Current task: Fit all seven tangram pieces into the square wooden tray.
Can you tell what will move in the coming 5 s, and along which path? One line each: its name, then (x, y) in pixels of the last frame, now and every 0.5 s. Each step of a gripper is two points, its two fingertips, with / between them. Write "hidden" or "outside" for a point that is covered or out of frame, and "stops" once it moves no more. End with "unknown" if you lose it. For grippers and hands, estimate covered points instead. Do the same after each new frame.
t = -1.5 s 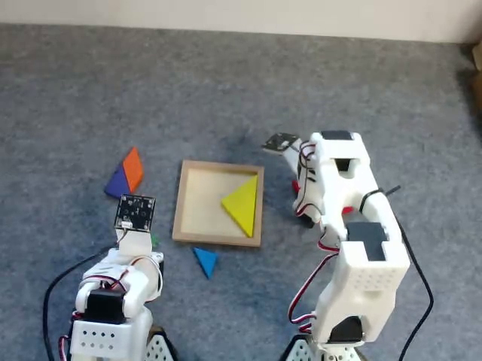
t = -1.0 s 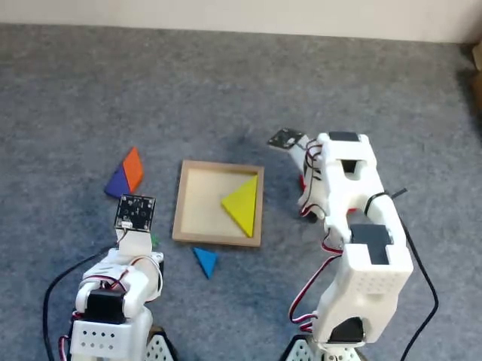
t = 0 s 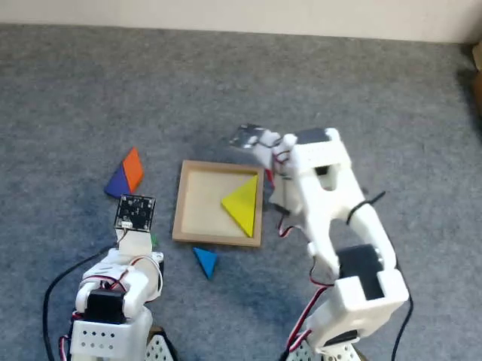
red large triangle: (291, 186) (271, 183) (251, 180) (230, 178) (229, 177) (220, 182) stops
right gripper: (284, 203)/(300, 179) (264, 200)/(280, 176) (243, 196)/(260, 173) (223, 193)/(240, 170) (231, 189)/(241, 177) (223, 193)/(230, 186) (229, 190)/(237, 183) (239, 196)/(247, 189) (230, 228)/(241, 219) (210, 265)/(227, 254) (195, 281)/(223, 265)

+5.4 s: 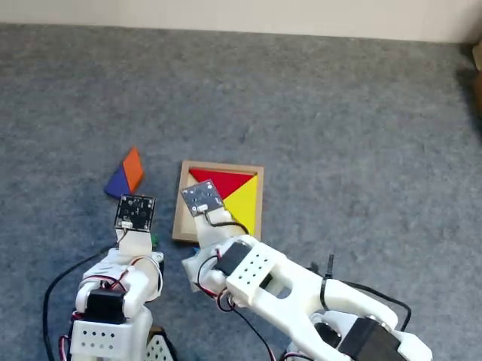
right gripper: (192, 289)/(221, 271) (190, 287)/(218, 268) (189, 286)/(216, 266) (191, 286)/(214, 265) (197, 284)/(217, 263) (207, 281)/(222, 259) (213, 280)/(226, 259) (211, 281)/(226, 259) (208, 281)/(224, 259) (205, 281)/(220, 259) (201, 281)/(217, 259)

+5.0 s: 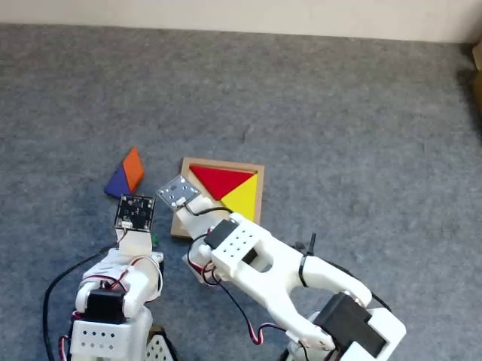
blue small triangle: hidden hidden hidden hidden hidden hidden (223, 217) (225, 224) hidden hidden (243, 230)
right gripper: (201, 281)/(217, 259) (202, 283)/(216, 259) (202, 282)/(215, 259) (206, 276)/(218, 256) (209, 270)/(220, 252) (221, 249)/(231, 233) (224, 230)/(236, 215) (226, 237)/(237, 222) (222, 239)/(233, 224) (230, 242)/(242, 228) (242, 234)/(258, 223)

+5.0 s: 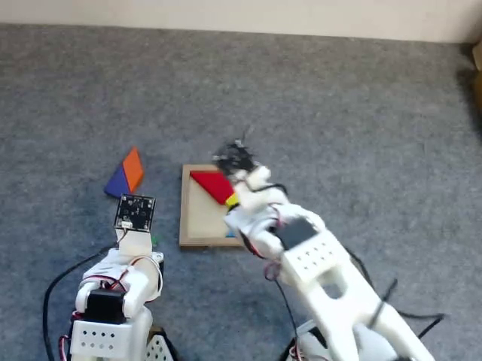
green square: (142, 241) (142, 241) (142, 241) (142, 241) (142, 241) hidden hidden (142, 241) hidden (127, 226) (166, 207)
left gripper: (130, 248)/(137, 249) (130, 248)/(137, 249) (130, 248)/(137, 249) (130, 248)/(137, 249) (129, 245)/(136, 246) (125, 231)/(139, 240) (122, 231)/(158, 258) (121, 239)/(153, 267) (124, 236)/(148, 258) (121, 225)/(141, 243) (157, 199)/(177, 216)
right gripper: (242, 234)/(258, 223) (286, 230)/(304, 224) (294, 238)/(309, 234) (302, 246)/(314, 244) (309, 252)/(318, 252) stops

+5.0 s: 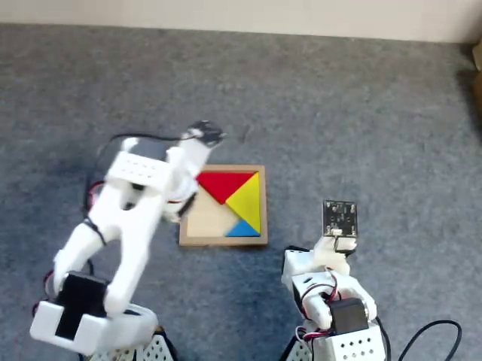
green square: (166, 207) (209, 211) (216, 217) (211, 216) (206, 214) (208, 215) (218, 219) (224, 220) stops
left gripper: (157, 199)/(177, 216) (200, 202)/(220, 220) (208, 208)/(229, 227) (206, 207)/(220, 219) (204, 205)/(211, 211) (205, 216)/(211, 222) (216, 220)/(222, 226) (226, 218)/(233, 224) (213, 210)/(219, 216) (207, 214)/(213, 221) (212, 221)/(219, 227)

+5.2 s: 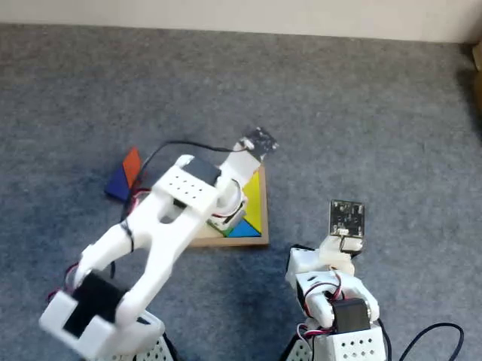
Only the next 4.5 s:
brown small triangle: hidden (139, 211) (139, 211) (139, 211) (139, 211) (143, 212) (146, 213) (178, 199) hidden hidden
left gripper: (215, 222)/(223, 228) (133, 202)/(181, 208) (123, 211)/(164, 215) (123, 208)/(162, 213) (126, 214)/(151, 220) (132, 211)/(151, 219) (138, 208)/(151, 218) (173, 192)/(179, 208) (198, 203)/(201, 219) (208, 208)/(210, 224)

